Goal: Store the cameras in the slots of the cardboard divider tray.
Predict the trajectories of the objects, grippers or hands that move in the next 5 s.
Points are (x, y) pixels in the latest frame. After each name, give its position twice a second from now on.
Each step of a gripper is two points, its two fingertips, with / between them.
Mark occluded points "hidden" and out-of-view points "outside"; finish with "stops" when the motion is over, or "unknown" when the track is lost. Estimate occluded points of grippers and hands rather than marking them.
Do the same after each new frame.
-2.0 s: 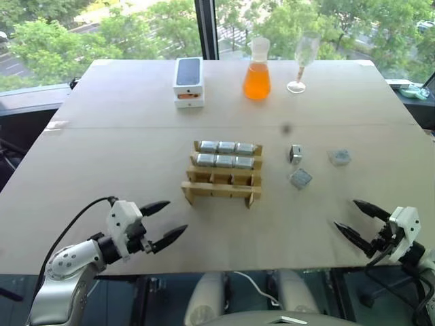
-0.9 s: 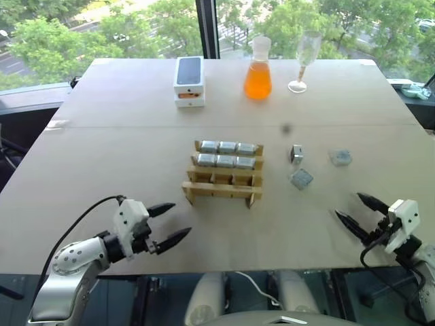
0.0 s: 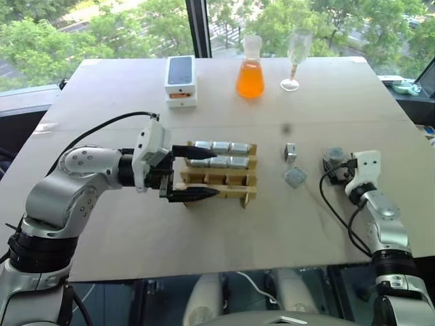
small silver camera: (335, 156) (335, 154) (292, 128) (243, 151) (236, 157) (235, 157) (225, 147) (198, 160) (190, 172) (200, 170) (201, 170)
left gripper: (217, 156)/(220, 192) (217, 148)/(224, 182) (223, 118)/(237, 140) (232, 129)/(241, 148) (234, 143)/(237, 156) (233, 146)/(238, 159) (225, 138)/(229, 151) (198, 153)/(200, 165) (191, 163)/(193, 177) (201, 160)/(202, 175) (204, 159)/(202, 181)
right gripper: (324, 159)/(352, 156) (327, 157)/(345, 153) (287, 141)/(298, 121) (246, 161)/(244, 140) (240, 166)/(234, 146) (239, 165)/(232, 147) (252, 184)/(258, 149) (285, 227)/(293, 190) (302, 248)/(308, 210) (301, 244)/(308, 206) (301, 237)/(311, 201)

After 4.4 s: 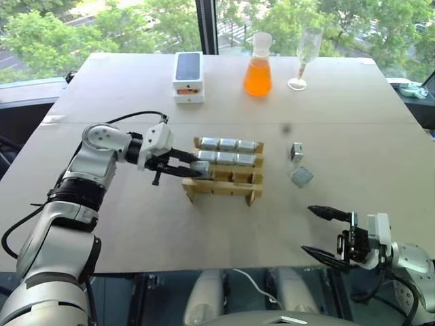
small silver camera: (301, 177) (301, 177) (301, 177) (301, 177) (300, 176) (291, 175) (270, 177) (250, 179) (242, 178) (243, 175) (242, 170)
left gripper: (200, 160)/(203, 174) (204, 159)/(202, 180) (207, 158)/(202, 186) (211, 158)/(204, 191) (215, 155)/(208, 189) (223, 151)/(219, 181) (231, 158)/(228, 177) (238, 165)/(236, 173) (243, 164)/(241, 174) (247, 155)/(243, 177) (244, 153)/(243, 172)
right gripper: (301, 246)/(307, 207) (301, 239)/(311, 202) (301, 232)/(314, 196) (296, 209)/(315, 183) (289, 187)/(309, 170) (287, 184)/(300, 172) (270, 184)/(276, 170) (253, 183)/(252, 168) (248, 182)/(243, 166) (248, 179)/(243, 162) (258, 193)/(260, 169)

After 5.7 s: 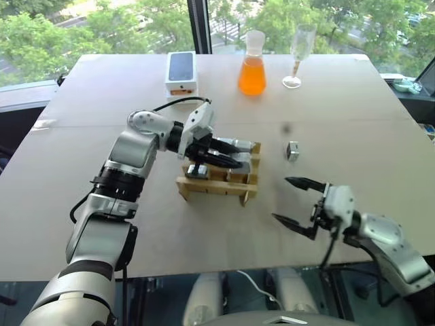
small silver camera: (240, 164) (220, 164) (223, 168) (220, 174) (220, 174) (220, 175) (224, 168) (222, 174) (221, 175) stops
left gripper: (241, 151)/(243, 166) (222, 155)/(222, 169) (224, 158)/(224, 171) (225, 158)/(218, 187) (228, 157)/(221, 186) (224, 167)/(223, 179) (226, 158)/(225, 170) (225, 164)/(224, 177) (230, 164)/(222, 193) (223, 148)/(222, 181) (212, 140)/(220, 173)
right gripper: (271, 213)/(285, 178) (296, 244)/(303, 208) (294, 238)/(302, 202) (294, 236)/(303, 202) (293, 235)/(302, 200) (292, 235)/(302, 200) (292, 235)/(302, 200) (291, 234)/(301, 200) (291, 234)/(302, 200) (289, 171)/(312, 157) (285, 154)/(307, 150)

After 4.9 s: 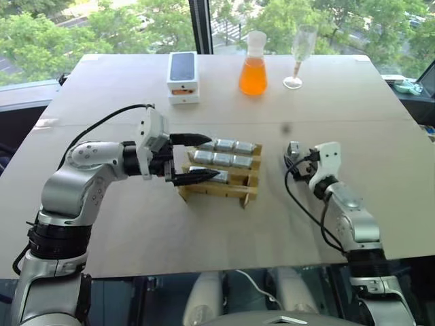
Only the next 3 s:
small silver camera: (294, 151) (296, 149) (257, 162) (236, 174) (237, 175) (239, 176) (240, 177)
left gripper: (212, 140)/(220, 173) (209, 141)/(218, 173) (197, 156)/(200, 189) (189, 168)/(187, 203) (188, 168)/(189, 202) (187, 166)/(193, 195) (182, 166)/(193, 192)
right gripper: (284, 156)/(308, 150) (290, 150)/(303, 147) (251, 167)/(264, 156) (233, 182)/(242, 166) (240, 184)/(249, 167) (261, 190)/(267, 165) (281, 196)/(287, 169)

